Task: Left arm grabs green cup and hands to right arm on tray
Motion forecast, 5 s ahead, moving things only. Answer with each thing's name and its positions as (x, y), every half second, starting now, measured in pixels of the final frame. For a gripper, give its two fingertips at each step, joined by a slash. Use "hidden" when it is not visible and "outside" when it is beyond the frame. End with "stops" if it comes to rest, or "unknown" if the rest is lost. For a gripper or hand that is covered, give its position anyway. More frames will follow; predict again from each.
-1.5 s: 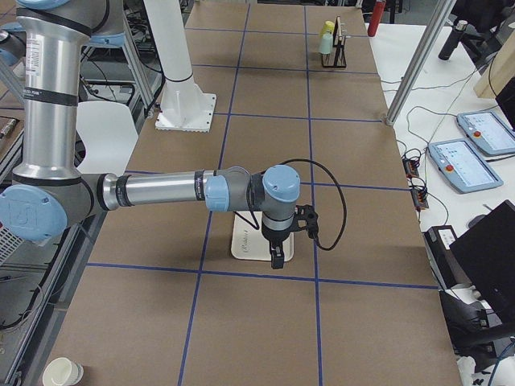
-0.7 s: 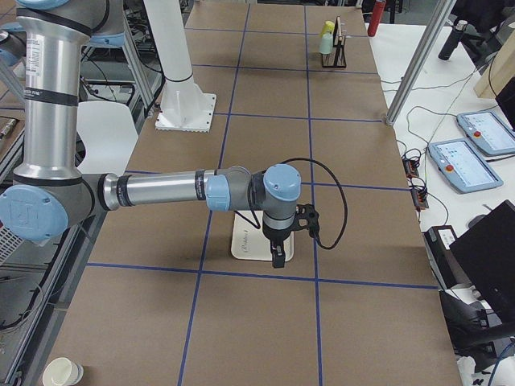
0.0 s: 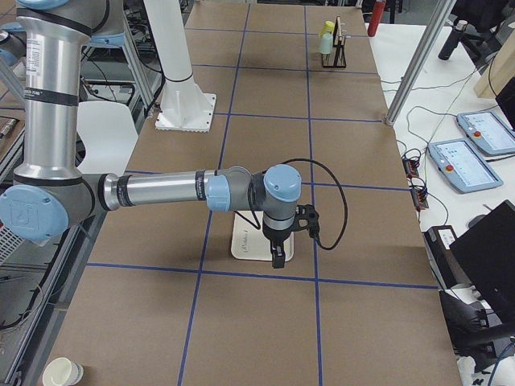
robot's left gripper: outside (315, 1)/(311, 7) (319, 13)/(317, 18) (322, 28)/(320, 33) (324, 32)/(322, 39) (326, 33)/(324, 41) (326, 34)/(325, 43) (327, 36)/(325, 44) (326, 38)/(324, 47) stops

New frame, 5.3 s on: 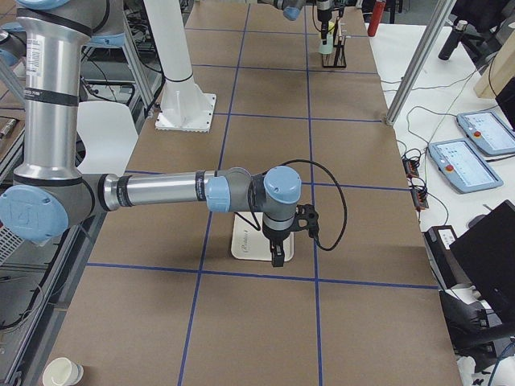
pale green cup: (326, 43) (329, 38) (331, 33) (329, 32) (327, 33) (324, 39) (310, 42) (293, 44) (280, 46) (275, 45) (271, 43)
robot's left gripper: (326, 40)/(325, 46) (329, 34)/(327, 40) (331, 23)/(330, 28) (330, 19)/(329, 25) (325, 30)/(326, 33) (322, 37)/(324, 37) (310, 43)/(313, 39) (294, 47)/(295, 40) (276, 46)/(278, 37) (271, 47)/(273, 38) (267, 43)/(270, 32)
robot's right gripper: (272, 235)/(276, 262) (272, 235)/(276, 262) (272, 235)/(276, 262) (273, 227)/(276, 254) (286, 205)/(284, 232) (292, 174)/(291, 200) (291, 148)/(292, 174) (300, 119)/(302, 145) (298, 77)/(301, 102) (272, 49)/(278, 72) (262, 39)/(268, 60)

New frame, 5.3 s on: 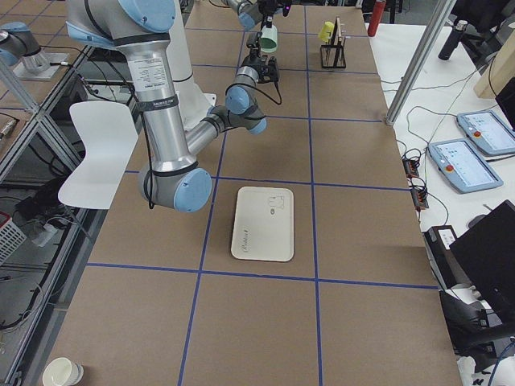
pale green cup: (269, 39) (265, 39) (262, 39) (260, 40) (260, 40) (259, 40) (262, 42) (269, 45) (282, 61) (297, 85) (295, 108)
robot's left gripper: (265, 39)/(268, 28) (263, 38)/(267, 26) (256, 42)/(260, 30) (255, 43)/(258, 31) (255, 43)/(258, 32) (255, 43)/(258, 32) (255, 42)/(259, 29) (260, 43)/(263, 27) (271, 49)/(274, 36) (288, 46)/(290, 39) (301, 40)/(301, 39)
robot's right gripper: (260, 33)/(265, 54) (260, 29)/(264, 50) (262, 25)/(266, 46) (260, 26)/(264, 46) (257, 26)/(260, 46) (255, 30)/(257, 42) (258, 37)/(258, 38) (265, 39)/(265, 40) (280, 50)/(280, 51) (297, 74)/(297, 75) (302, 98)/(302, 99)

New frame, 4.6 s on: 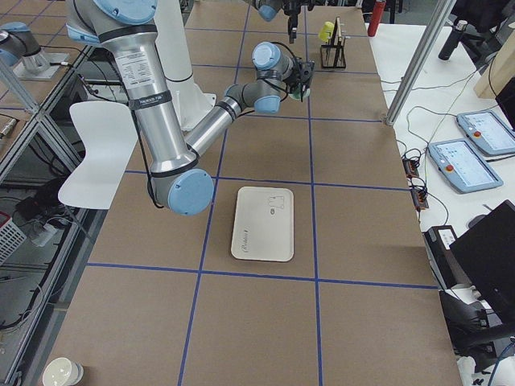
pale green cup: (300, 89) (294, 113) (288, 137) (278, 176) (272, 194) (269, 201) (266, 208) (266, 210) (266, 210) hidden hidden
robot's left gripper: (291, 45)/(293, 40) (303, 37)/(303, 38) (310, 19)/(306, 24) (309, 2)/(303, 8) outside/(302, 1) outside/(302, 1) outside/(302, 1) outside outside outside outside
robot's right gripper: (300, 80)/(300, 81) (300, 102)/(300, 103) (289, 131)/(289, 132) (278, 171)/(278, 172) (270, 195)/(270, 195) (268, 194)/(268, 202) (272, 178)/(272, 195) (280, 183)/(282, 203) (280, 207)/(285, 230) (268, 239)/(274, 267) (260, 251)/(265, 280)

